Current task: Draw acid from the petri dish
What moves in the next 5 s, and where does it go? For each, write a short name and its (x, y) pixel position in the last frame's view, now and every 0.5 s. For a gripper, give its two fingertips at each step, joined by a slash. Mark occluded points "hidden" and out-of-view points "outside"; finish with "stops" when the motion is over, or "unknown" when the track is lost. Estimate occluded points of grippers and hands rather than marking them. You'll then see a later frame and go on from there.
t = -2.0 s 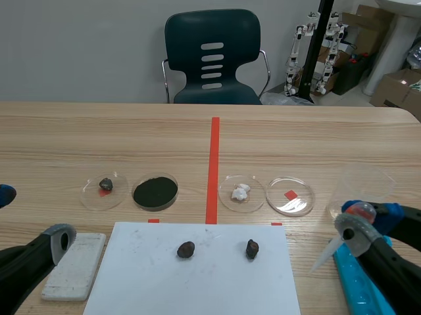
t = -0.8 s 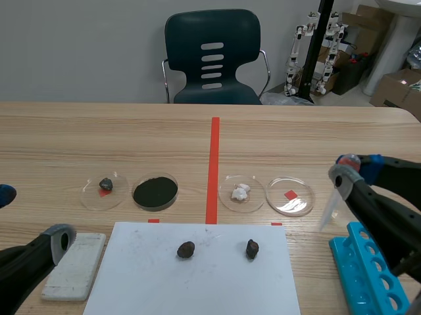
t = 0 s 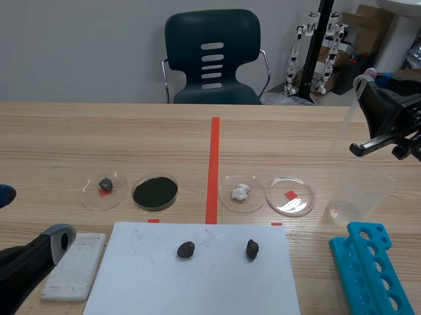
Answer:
clear plastic dropper: (354, 106) (323, 129) (313, 143) (303, 157) (299, 167) stops
right gripper: (358, 81)/(366, 77) (322, 110)/(329, 106) (313, 122)/(320, 118) (305, 134)/(312, 131) (300, 148)/(307, 144) stops

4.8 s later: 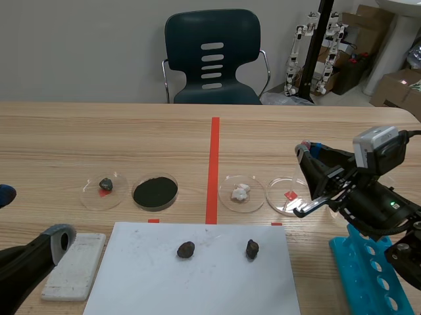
clear plastic dropper: (299, 167) (299, 167) (304, 163) (304, 144) (330, 187) (381, 209) (391, 205) (390, 197) (389, 192) stops
right gripper: (299, 149)/(307, 145) (299, 149)/(307, 145) (305, 143)/(314, 140) (304, 124)/(312, 118) (330, 166)/(337, 157) (391, 177)/(399, 167) (405, 170)/(413, 160) (406, 161)/(414, 151) (407, 156)/(415, 146) stops

